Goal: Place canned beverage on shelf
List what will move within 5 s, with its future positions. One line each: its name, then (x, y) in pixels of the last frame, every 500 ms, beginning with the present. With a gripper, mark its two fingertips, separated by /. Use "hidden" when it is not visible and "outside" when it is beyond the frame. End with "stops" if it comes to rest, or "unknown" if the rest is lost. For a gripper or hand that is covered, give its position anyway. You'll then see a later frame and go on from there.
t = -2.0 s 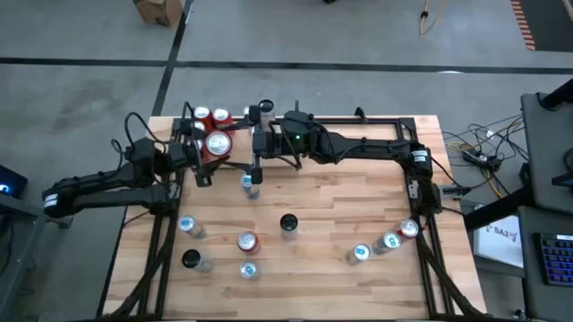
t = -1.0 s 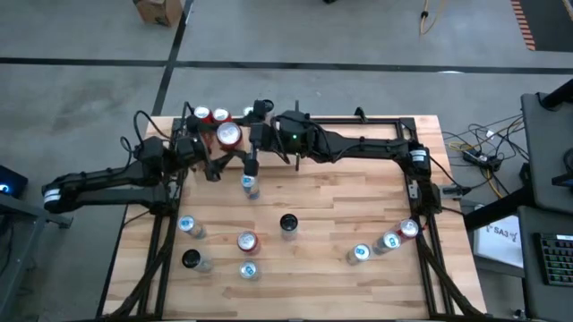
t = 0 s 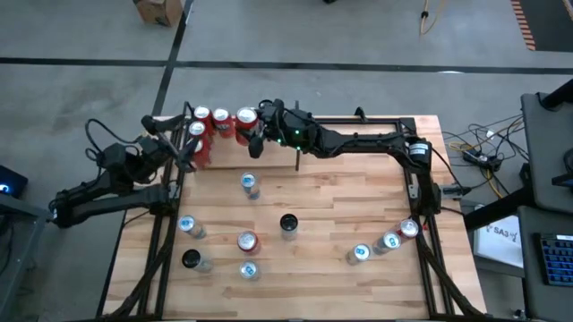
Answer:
red soda can: (247, 126) (242, 133) (239, 139) (238, 142) stops
robot's right gripper: (236, 125)/(245, 111) (240, 135)/(249, 122) (222, 137)/(231, 123) (223, 139)/(232, 126) (229, 143)/(239, 131) (229, 144)/(240, 130) (231, 141)/(242, 127) (229, 141)/(241, 126) (239, 133)/(250, 117) (253, 137)/(254, 135) (249, 140)/(249, 140)

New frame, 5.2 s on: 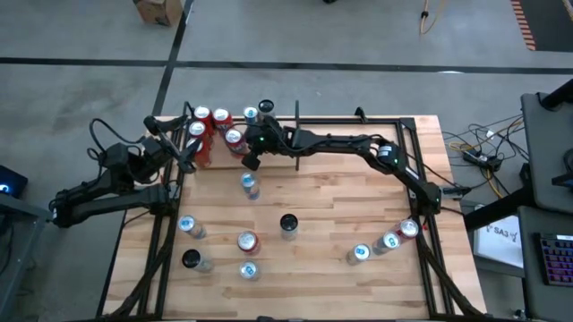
robot's left gripper: (189, 116)/(204, 135) (212, 120)/(225, 137) (233, 134)/(236, 141) (237, 139)/(237, 139) (235, 139)/(235, 139) (230, 137)/(230, 137) (229, 135)/(229, 135) (240, 135)/(240, 135) (237, 134)/(237, 134) (226, 138)/(226, 138) (229, 147)/(229, 147)
robot's right gripper: (246, 139)/(246, 139) (256, 130)/(256, 130) (291, 121)/(291, 121) (310, 131)/(310, 131) (314, 136)/(314, 136) stops

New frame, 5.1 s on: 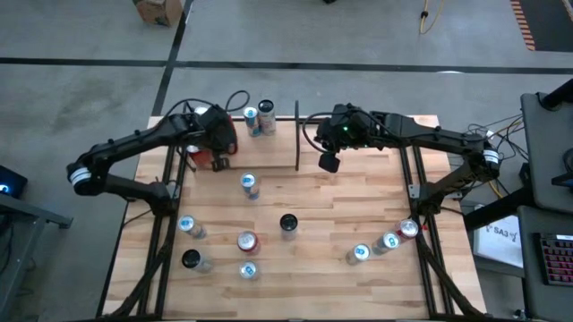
robot's left gripper: (229, 146)/(229, 146) (225, 142)/(225, 142) (222, 138)/(222, 138) (222, 132)/(222, 132) (219, 134)/(219, 134) (216, 133)/(216, 133) (218, 131)/(218, 131) (218, 134)/(218, 134) (216, 134)/(216, 134) (218, 133)/(218, 133) (229, 142)/(229, 142)

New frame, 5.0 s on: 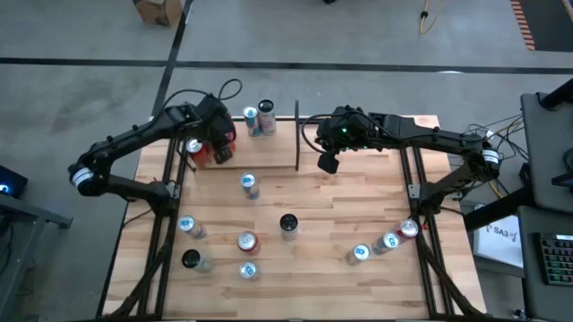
robot's left gripper: (229, 142)/(229, 142) (226, 138)/(226, 138) (232, 136)/(232, 136) (242, 152)/(242, 152) (237, 143)/(237, 143) (233, 148)/(233, 148) (220, 142)/(220, 142) (221, 141)/(221, 141) (224, 142)/(224, 142) stops
robot's right gripper: (315, 141)/(315, 141) (315, 141)/(315, 141) (314, 142)/(314, 142) (300, 156)/(300, 156) (265, 155)/(265, 155) (252, 163)/(252, 163) (247, 170)/(247, 169) (244, 183)/(250, 166) (248, 190)/(254, 170) (245, 188)/(251, 169) (246, 185)/(249, 173)

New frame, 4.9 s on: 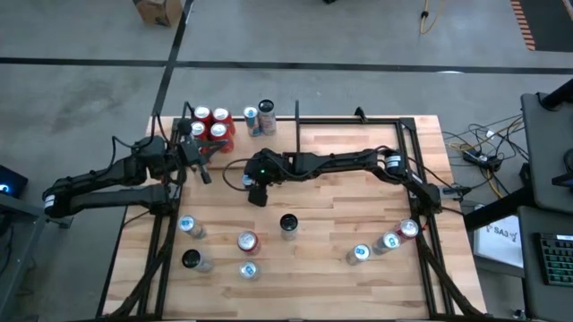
slim blue and silver can: (251, 185) (244, 174) (247, 165) (250, 157) (253, 150) stops
robot's right gripper: (246, 185)/(249, 174) (238, 172)/(241, 160) (242, 151)/(246, 140) (246, 151)/(250, 140) (247, 149)/(252, 138) (249, 150)/(254, 139) (250, 148)/(256, 134) (248, 144)/(255, 129) (254, 149)/(260, 133) (266, 159)/(268, 153) (262, 148)/(262, 148)

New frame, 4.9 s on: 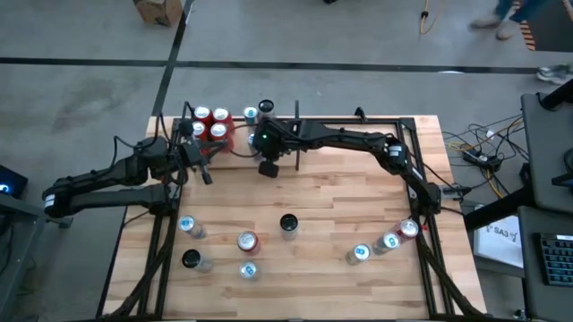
slim blue and silver can: (256, 148) (255, 146) (254, 145) (254, 144) (254, 142) (253, 139) stops
robot's right gripper: (262, 151)/(262, 151) (259, 144)/(259, 144) (256, 152)/(256, 152) (255, 148)/(255, 148) (256, 144)/(256, 144) (253, 139)/(253, 139) (252, 137)/(252, 137) (258, 139)/(258, 139) (257, 135)/(257, 135) (258, 135)/(258, 135) (255, 148)/(255, 148)

